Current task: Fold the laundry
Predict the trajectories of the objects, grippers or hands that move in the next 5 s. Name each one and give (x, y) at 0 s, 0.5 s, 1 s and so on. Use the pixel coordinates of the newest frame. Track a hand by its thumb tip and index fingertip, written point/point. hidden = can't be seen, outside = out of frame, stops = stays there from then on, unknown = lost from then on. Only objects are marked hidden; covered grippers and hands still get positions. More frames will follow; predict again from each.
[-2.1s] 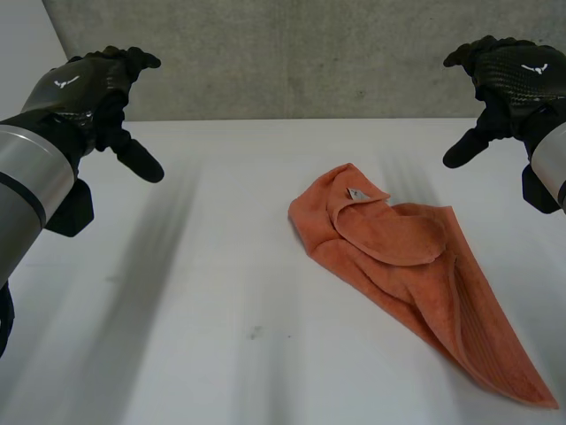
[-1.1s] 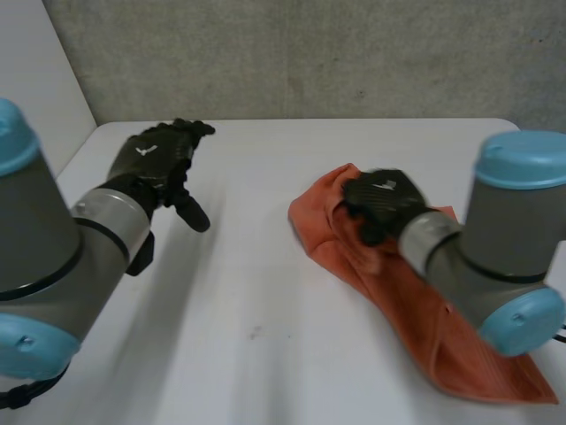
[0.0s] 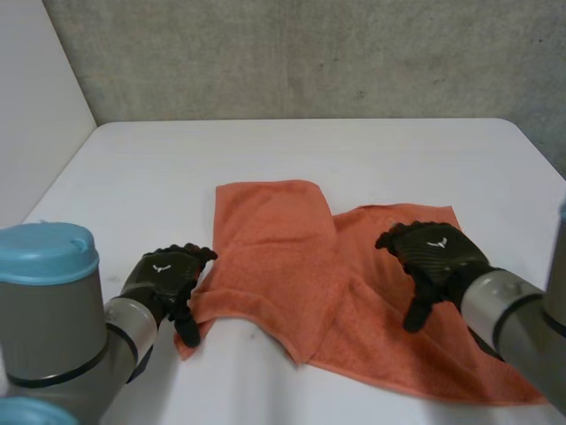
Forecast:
orange towel: (360, 291) (354, 286) (335, 273) (318, 262) (305, 248) (285, 227) (292, 243) (305, 258) (306, 250) (301, 226) (296, 202)
left robot hand: (194, 344)/(216, 257) (171, 282)/(183, 242) (139, 189)/(150, 164) (128, 141)/(138, 117) (117, 131)/(127, 107) (100, 120)/(111, 96) (94, 177)/(105, 154) (98, 260)/(112, 238) (103, 274)/(117, 253) (109, 242)/(120, 221) (114, 211)/(123, 189)
right robot hand: (409, 328)/(376, 246) (439, 364)/(404, 276) (428, 372)/(393, 284) (392, 379)/(363, 292) (396, 364)/(375, 298) (407, 318)/(400, 286) (453, 299)/(440, 270) (489, 288)/(464, 257) (491, 279)/(466, 248) (470, 272)/(454, 242) (449, 266)/(441, 236)

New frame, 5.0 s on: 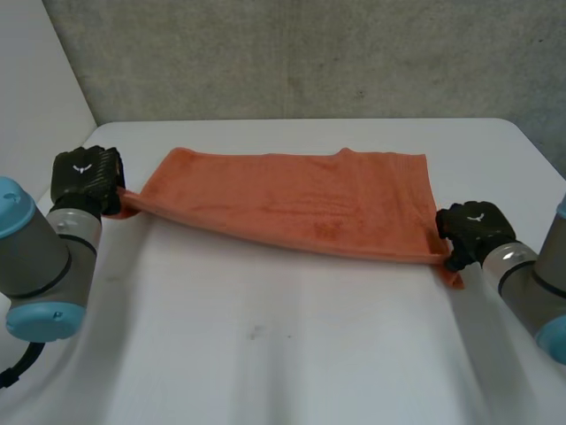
orange towel: (296, 202) (298, 205) (296, 208) (298, 240) (305, 256) (298, 66) (300, 173) (303, 231) (306, 252) (310, 251) (312, 251)
left robot hand: (114, 211)/(123, 189) (106, 207)/(115, 187) (91, 220)/(101, 199) (85, 279)/(99, 258) (114, 251)/(127, 225) (77, 97)/(83, 57) (109, 220)/(120, 192) (124, 244)/(135, 218) (133, 228)/(144, 192) (149, 229)/(163, 155) (156, 250)/(165, 164)
right robot hand: (449, 266)/(441, 236) (439, 269)/(437, 240) (455, 270)/(447, 251) (510, 290)/(477, 259) (483, 248)/(452, 217) (525, 93)/(513, 52) (496, 221)/(478, 185) (476, 244)/(455, 212) (468, 223)/(446, 184) (484, 219)/(466, 153) (491, 281)/(469, 231)

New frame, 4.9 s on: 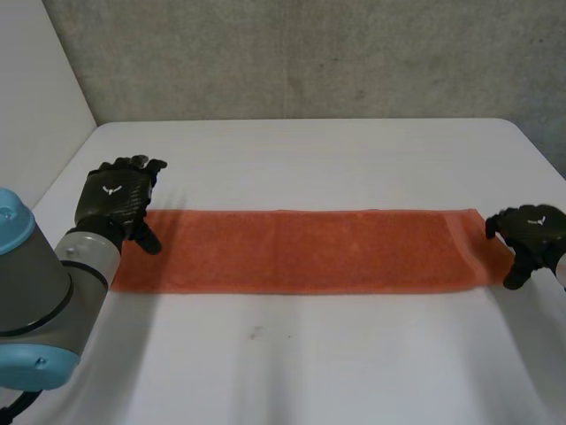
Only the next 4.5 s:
orange towel: (310, 251) (324, 251) (338, 251) (308, 263) (308, 263) (274, 263) (270, 263) (276, 264) (259, 267) (256, 267)
left robot hand: (157, 251)/(165, 165) (155, 249)/(161, 162) (152, 247)/(157, 159) (159, 248)/(164, 158) (215, 260)/(231, 175) (175, 258)/(184, 165) (209, 268)/(216, 180) (267, 282)/(274, 203) (220, 305)/(229, 236) (180, 190)/(182, 89)
right robot hand: (509, 285)/(489, 236) (419, 263)/(389, 214) (329, 240)/(290, 192) (264, 276)/(217, 216) (381, 284)/(366, 252) (265, 309)/(232, 273) (277, 289)/(248, 237) (335, 257)/(320, 188) (299, 283)/(288, 223) (369, 148)/(363, 53)

